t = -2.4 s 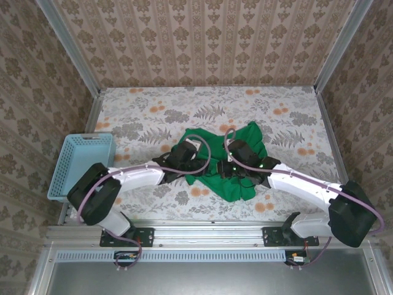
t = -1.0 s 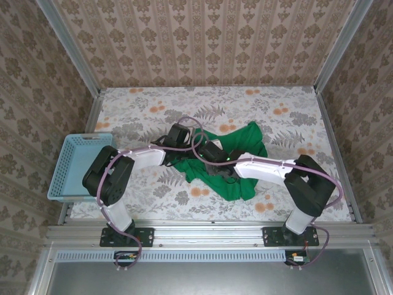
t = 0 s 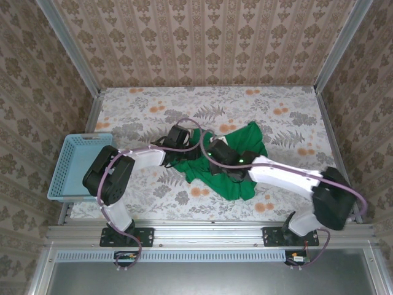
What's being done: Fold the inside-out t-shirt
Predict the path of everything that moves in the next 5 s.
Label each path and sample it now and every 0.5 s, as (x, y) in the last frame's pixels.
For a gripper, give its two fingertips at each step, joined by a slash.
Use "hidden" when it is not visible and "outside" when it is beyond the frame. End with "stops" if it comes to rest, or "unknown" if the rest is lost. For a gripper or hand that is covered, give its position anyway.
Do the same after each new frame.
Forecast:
robot's left gripper: (191, 152)/(198, 152) (192, 157)/(202, 158) (201, 169)/(213, 173) (208, 160)/(211, 161) (213, 161)/(213, 161) (213, 163)/(213, 163) (212, 167)/(212, 167) (213, 171)/(213, 171) stops
robot's right gripper: (216, 160)/(216, 160) (231, 166)/(231, 166) (228, 165)/(228, 165) (234, 172)/(234, 172) (243, 169)/(247, 170) (228, 166)/(238, 165) (232, 163)/(233, 163) (233, 163)/(240, 162) (218, 173)/(224, 171) (215, 174)/(221, 171) (215, 174)/(217, 172)

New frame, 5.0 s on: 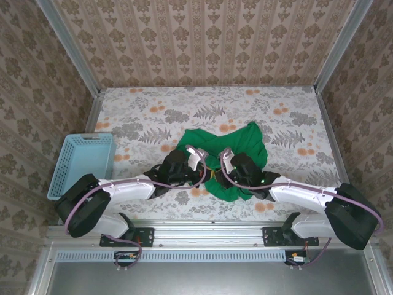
green t-shirt: (223, 160) (223, 160) (224, 160) (225, 160) (225, 160) (226, 159) (226, 159) (226, 165) (220, 162) (213, 158) (206, 153)
robot's left gripper: (213, 172)/(213, 172) (211, 168)/(212, 169) (197, 161)/(206, 167) (185, 166)/(197, 169) (201, 170)/(213, 175) (201, 168)/(205, 169) (188, 130)/(188, 130) (193, 147)/(201, 152) (172, 168)/(186, 171) (174, 175)/(177, 176) (156, 126)/(156, 126)
robot's right gripper: (215, 174)/(217, 172) (223, 170)/(223, 170) (234, 168)/(234, 168) (259, 168)/(260, 168) (260, 167)/(261, 167) (264, 165)/(264, 165) (264, 133)/(264, 133) (269, 140)/(270, 140) (289, 146)/(290, 146) (290, 148)/(291, 148) (282, 138)/(282, 138)

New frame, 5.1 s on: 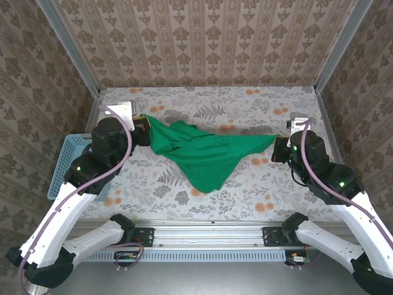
green t-shirt: (204, 152) (211, 161) (212, 163) (212, 163) (213, 147) (202, 139) (186, 130) (174, 112) (191, 137) (192, 146) (192, 151)
robot's left gripper: (147, 119)/(147, 119) (173, 148)/(182, 150) (152, 156)/(164, 154) (165, 155)/(175, 155) (157, 132)/(157, 132) (92, 102)/(92, 102) (111, 107)/(111, 107) (105, 92)/(105, 92) (208, 167)/(210, 168) (160, 148)/(175, 148) (138, 157)/(152, 152)
robot's right gripper: (279, 138)/(279, 138) (287, 151)/(288, 151) (290, 153)/(291, 153) (289, 152)/(290, 153) (296, 139)/(296, 139) (310, 112)/(311, 112) (286, 104)/(286, 104) (258, 61)/(259, 61) (264, 98)/(273, 103) (232, 134)/(246, 137) (209, 132)/(219, 133)

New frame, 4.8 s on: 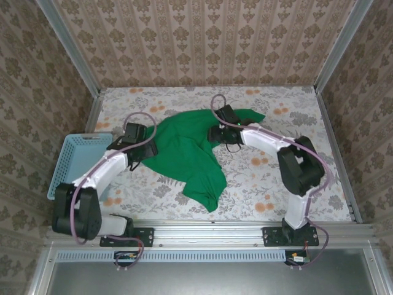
green t-shirt: (192, 151) (193, 151) (205, 150) (211, 150) (211, 150) (211, 150) (214, 143) (220, 145) (229, 167) (231, 176) (232, 179)
robot's left gripper: (138, 154)/(153, 149) (143, 155)/(151, 152) (164, 164)/(164, 164) (159, 159)/(168, 157) (136, 154)/(149, 147) (152, 149)/(155, 148) (142, 136)/(143, 136) (126, 102)/(126, 102) (151, 122)/(152, 122) (158, 144)/(169, 141) (171, 149)/(180, 148)
robot's right gripper: (212, 136)/(224, 137) (219, 133)/(219, 133) (260, 123)/(260, 124) (262, 122)/(269, 125) (247, 155)/(257, 158) (224, 188)/(237, 188) (239, 173)/(240, 173) (294, 121)/(295, 121) (299, 120)/(299, 120) (279, 138)/(280, 138) (279, 138)/(280, 138)

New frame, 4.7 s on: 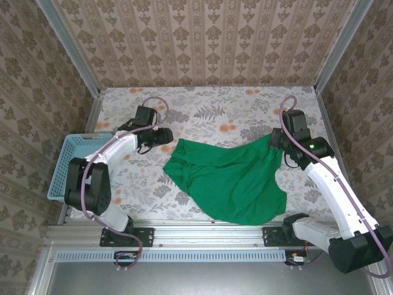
green t-shirt: (232, 179) (232, 179) (230, 177) (228, 174) (228, 171) (228, 167) (230, 166) (227, 163) (227, 163) (226, 155) (223, 138)
robot's left gripper: (160, 141)/(170, 138) (174, 150)/(182, 149) (174, 145)/(174, 145) (157, 133)/(158, 133) (106, 134)/(106, 134) (137, 117)/(138, 117) (154, 131)/(154, 131) (142, 117)/(152, 112) (164, 155)/(175, 153) (177, 146)/(178, 146) (170, 139)/(181, 138)
robot's right gripper: (279, 135)/(280, 135) (280, 138)/(281, 138) (284, 139)/(285, 139) (288, 139)/(289, 139) (327, 129)/(327, 129) (306, 106)/(307, 106) (257, 112)/(258, 112) (256, 96)/(268, 99) (247, 157)/(260, 160) (246, 148)/(256, 153) (248, 135)/(260, 141)

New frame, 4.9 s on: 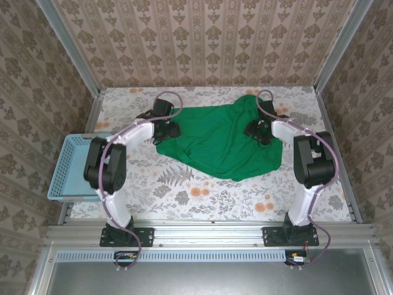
robot's left gripper: (166, 135)/(176, 133) (184, 158)/(193, 160) (186, 162)/(193, 163) (190, 158)/(190, 158) (179, 157)/(179, 157) (164, 141)/(164, 141) (158, 134)/(168, 132) (166, 148)/(173, 146) (171, 147)/(173, 146) (170, 141)/(171, 141) (169, 140)/(170, 140)
robot's right gripper: (247, 133)/(258, 139) (254, 154)/(267, 160) (258, 158)/(272, 165) (262, 164)/(268, 167) (278, 160)/(278, 160) (284, 145)/(284, 145) (266, 134)/(278, 137) (271, 149)/(283, 153) (273, 150)/(285, 155) (266, 153)/(276, 158) (249, 141)/(257, 144)

